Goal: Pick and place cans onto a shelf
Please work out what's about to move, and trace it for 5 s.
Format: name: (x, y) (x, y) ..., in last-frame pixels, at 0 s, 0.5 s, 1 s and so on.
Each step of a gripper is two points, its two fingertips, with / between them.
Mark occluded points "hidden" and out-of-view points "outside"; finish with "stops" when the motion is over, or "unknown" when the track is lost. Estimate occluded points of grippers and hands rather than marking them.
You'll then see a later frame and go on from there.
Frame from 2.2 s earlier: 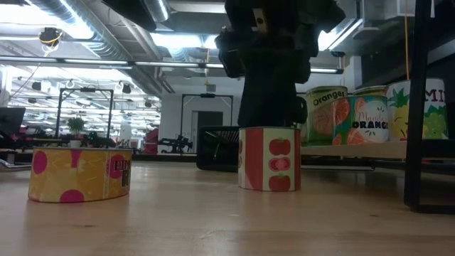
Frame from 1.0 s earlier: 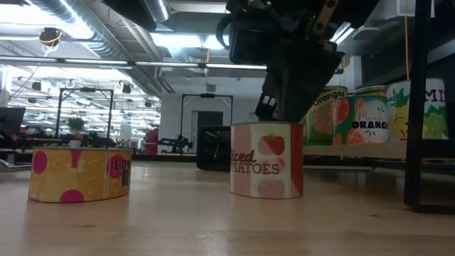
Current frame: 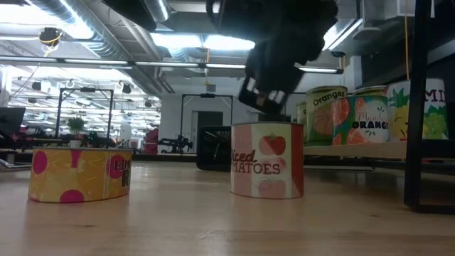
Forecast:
red diced tomatoes can: (267, 160) (267, 160) (267, 160) (267, 160) (267, 160) (267, 160) (259, 160) (266, 92) (327, 25) (432, 38) (454, 79)
robot's left gripper: (154, 29)/(150, 27) (154, 29)/(150, 27) (154, 29)/(151, 27) (154, 29)/(151, 27) (151, 24)/(147, 21) (151, 24)/(147, 22) (150, 25)/(147, 22) (150, 25)/(147, 22) (151, 24)/(148, 21) (153, 21)/(150, 18) (157, 17)/(153, 13)
robot's right gripper: (274, 66)/(264, 90) outside/(223, 17) (250, 18)/(244, 37) (246, 33)/(242, 49) (249, 92)/(247, 100) (254, 131)/(252, 134) (254, 137)/(254, 138) (270, 65)/(270, 65) outside outside outside

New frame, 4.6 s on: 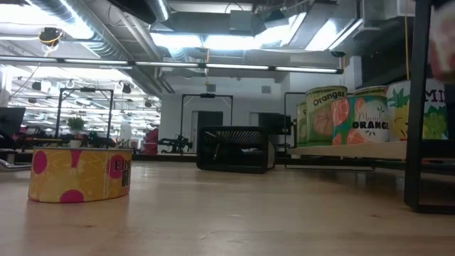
red diced tomatoes can: (454, 44) (454, 88) hidden hidden hidden hidden hidden hidden hidden hidden hidden
robot's left gripper: (153, 21)/(150, 18) (157, 16)/(154, 13) (157, 16)/(154, 12) (157, 16)/(154, 12) (134, 5)/outside (36, 71)/(16, 63) (52, 136)/(36, 137) (64, 141)/(49, 143) (62, 142)/(48, 143) (56, 166)/(41, 170) (56, 173)/(54, 173)

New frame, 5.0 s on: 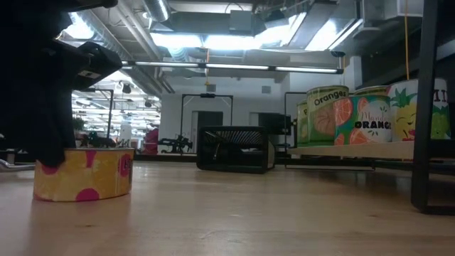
short yellow and pink pineapple can: (84, 174) (124, 90) (212, 0) (247, 0) (250, 2) (246, 3) (243, 0) (228, 32) (212, 91) (201, 154) (212, 174)
robot's left gripper: (56, 173)/(54, 173) (90, 87)/(88, 86) outside outside outside outside outside outside (177, 67)/(175, 66) (175, 146)/(171, 146) (187, 148)/(176, 148)

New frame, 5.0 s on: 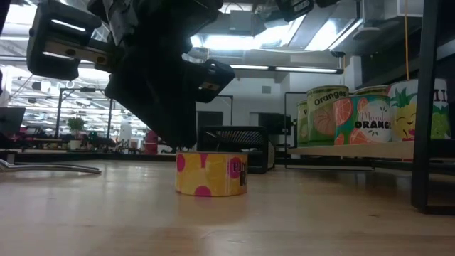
short yellow and pink pineapple can: (212, 174) (212, 174) (212, 174) (212, 174) (212, 173) (215, 173) (218, 174) (220, 174) (226, 151) (239, 112) (289, 46)
robot's left gripper: (187, 148)/(176, 148) (161, 66)/(157, 65) outside outside outside outside outside outside outside outside outside
robot's right gripper: outside outside outside (220, 30)/(210, 42) (233, 137)/(217, 139) (235, 145)/(217, 148) (252, 146)/(228, 148) (252, 163)/(232, 161) (245, 163)/(243, 163) (246, 88)/(244, 89) (305, 15)/(305, 15)

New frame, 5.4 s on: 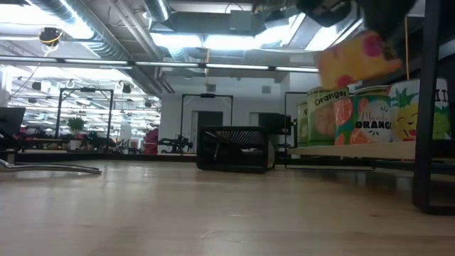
short yellow and pink pineapple can: (358, 60) (384, 70) (410, 79) (412, 96) (415, 112) (417, 124) stops
wooden shelf with black frame: (402, 128) (406, 128) (411, 129) stops
robot's left gripper: outside outside outside outside outside outside outside outside outside outside (108, 3)/(108, 3)
robot's right gripper: (378, 35)/(377, 36) (429, 67)/(429, 67) (438, 54)/(437, 54) (445, 77)/(442, 78) (451, 82)/(446, 83) outside/(439, 86) outside/(433, 67) outside outside outside outside

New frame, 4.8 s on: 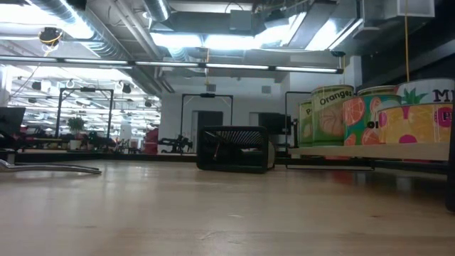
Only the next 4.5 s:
robot's left gripper: outside (105, 25)/(104, 24) (111, 30)/(111, 30) (120, 41)/(120, 41) (119, 64)/(119, 64) (116, 64)/(116, 64) stops
robot's right gripper: outside outside outside outside outside outside/(418, 4) (421, 3)/(409, 8) (384, 44)/(376, 46) stops

